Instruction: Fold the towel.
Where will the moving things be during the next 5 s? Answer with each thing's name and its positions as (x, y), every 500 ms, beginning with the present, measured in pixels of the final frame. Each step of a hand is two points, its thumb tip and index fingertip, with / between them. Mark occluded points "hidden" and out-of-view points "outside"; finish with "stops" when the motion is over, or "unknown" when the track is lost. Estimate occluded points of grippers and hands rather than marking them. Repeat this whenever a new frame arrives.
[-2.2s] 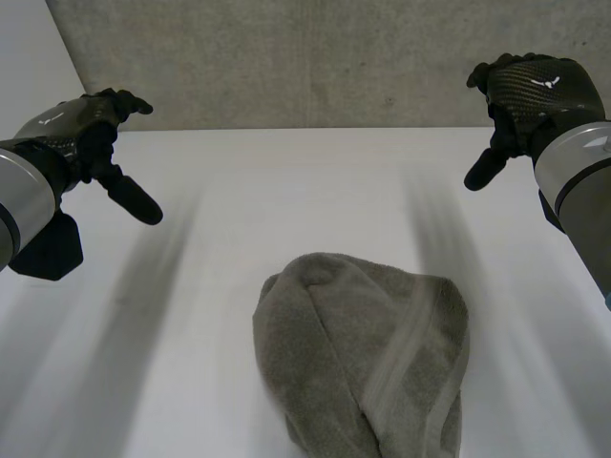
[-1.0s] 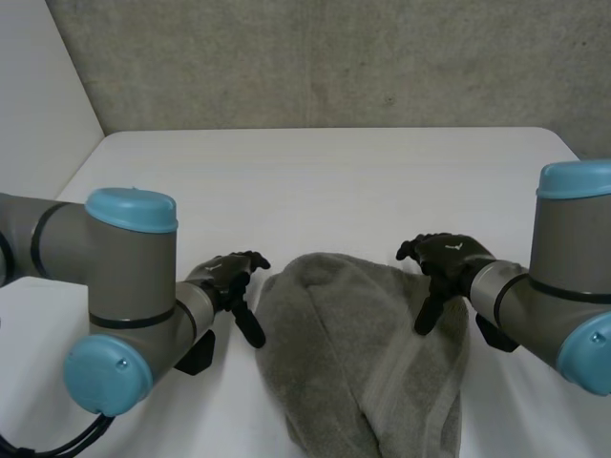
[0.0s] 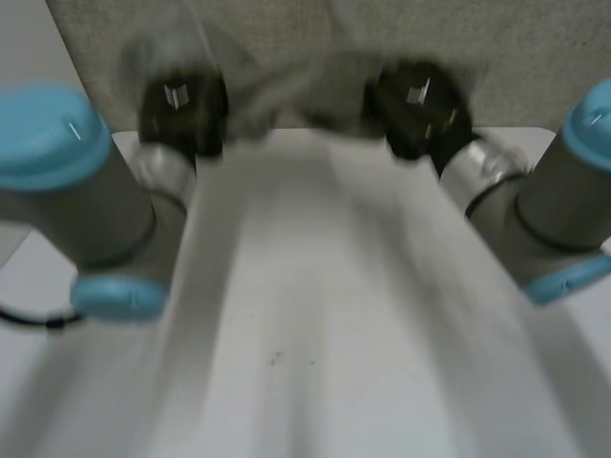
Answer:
grey towel: (288, 76) (283, 287) (286, 290) (286, 290) (286, 290) (288, 170) (289, 139) (289, 222) (289, 255) stops
left hand: (212, 147)/(221, 124) (223, 364)/(239, 332) (208, 264)/(229, 198) (226, 290)/(255, 252) (219, 289)/(239, 264) (172, 133)/(182, 108) (153, 117)/(159, 91) (165, 269)/(179, 234) (157, 329)/(178, 279) (141, 343)/(166, 286) (134, 350)/(161, 290)
right hand: (397, 143)/(373, 114) (402, 307)/(371, 280) (446, 292)/(418, 240) (441, 308)/(411, 258) (441, 301)/(408, 248) (453, 132)/(432, 99) (441, 116)/(424, 92) (426, 273)/(398, 236) (451, 314)/(417, 262) (462, 308)/(432, 252) (467, 307)/(440, 249)

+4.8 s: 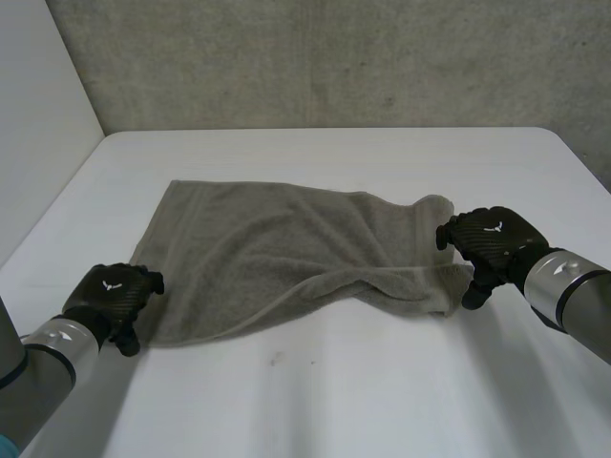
grey towel: (288, 258) (288, 258) (288, 258) (288, 258) (288, 258) (288, 258) (290, 256) (296, 254) (296, 254) (305, 239) (315, 270)
left hand: (131, 351)/(159, 290) (138, 347)/(163, 289) (137, 325)/(157, 282) (133, 312)/(151, 277) (126, 351)/(151, 287) (130, 328)/(149, 272) (134, 313)/(149, 288) (121, 299)/(137, 272) (118, 290)/(135, 262) (105, 244)/(119, 219) (124, 286)/(139, 266)
right hand: (469, 304)/(441, 246) (466, 312)/(438, 254) (464, 315)/(437, 258) (464, 317)/(436, 261) (463, 320)/(436, 264) (462, 325)/(434, 269) (462, 326)/(434, 271) (481, 273)/(456, 219) (436, 288)/(417, 258) (465, 200)/(452, 191) (480, 258)/(464, 246)

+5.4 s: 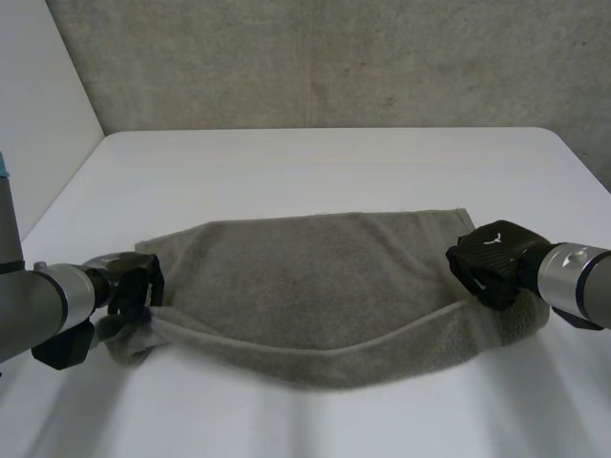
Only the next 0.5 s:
right hand: (493, 303)/(474, 290) (492, 330)/(463, 299)

